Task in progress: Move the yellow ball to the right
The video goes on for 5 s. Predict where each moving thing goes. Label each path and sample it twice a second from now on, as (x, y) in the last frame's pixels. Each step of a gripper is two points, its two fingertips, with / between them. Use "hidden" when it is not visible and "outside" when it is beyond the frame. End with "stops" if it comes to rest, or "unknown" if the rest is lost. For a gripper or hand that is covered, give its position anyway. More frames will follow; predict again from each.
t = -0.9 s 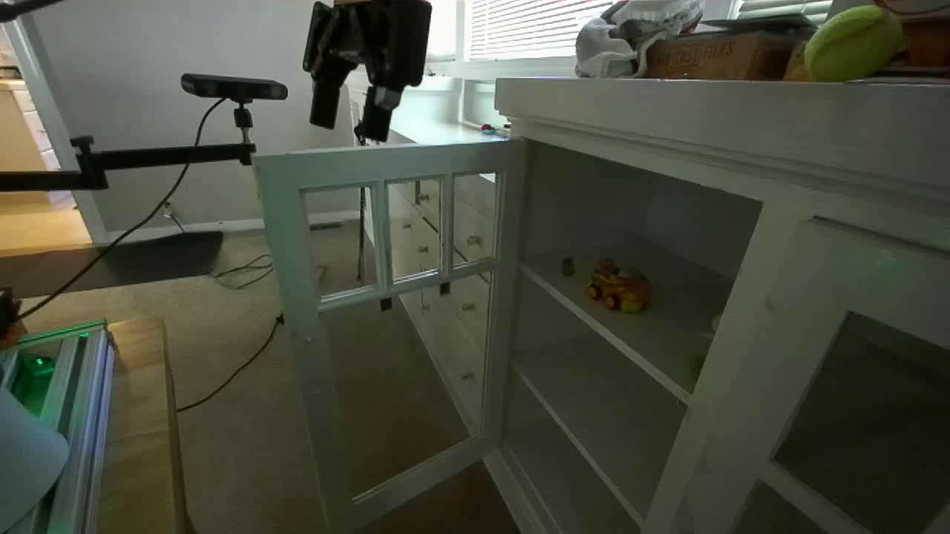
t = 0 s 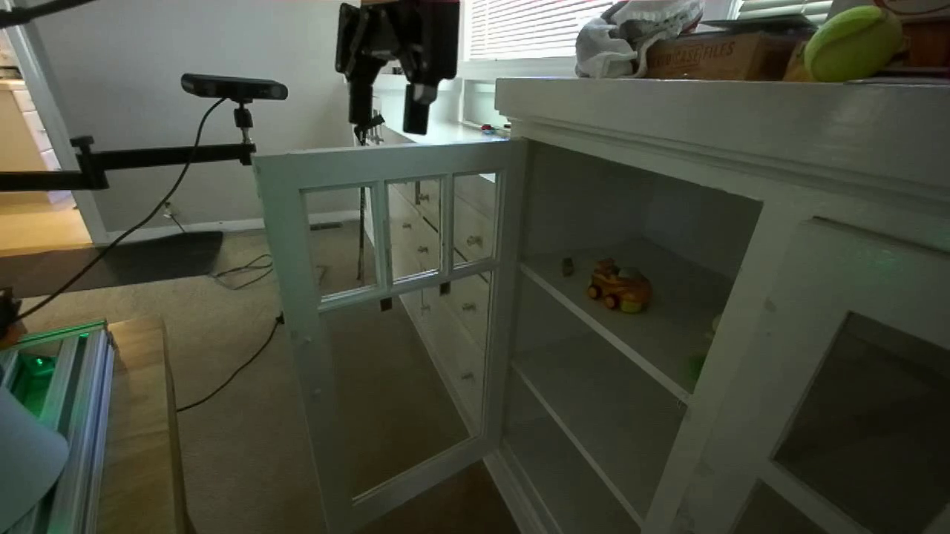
black robot gripper: (359, 122)/(414, 132) (463, 112)/(516, 116) (552, 61)/(603, 56) (639, 48)/(692, 42) (726, 36)/(782, 27) (809, 25)/(867, 14) (824, 38)/(884, 26) (830, 43)/(888, 40) (834, 44)/(882, 52) outside outside

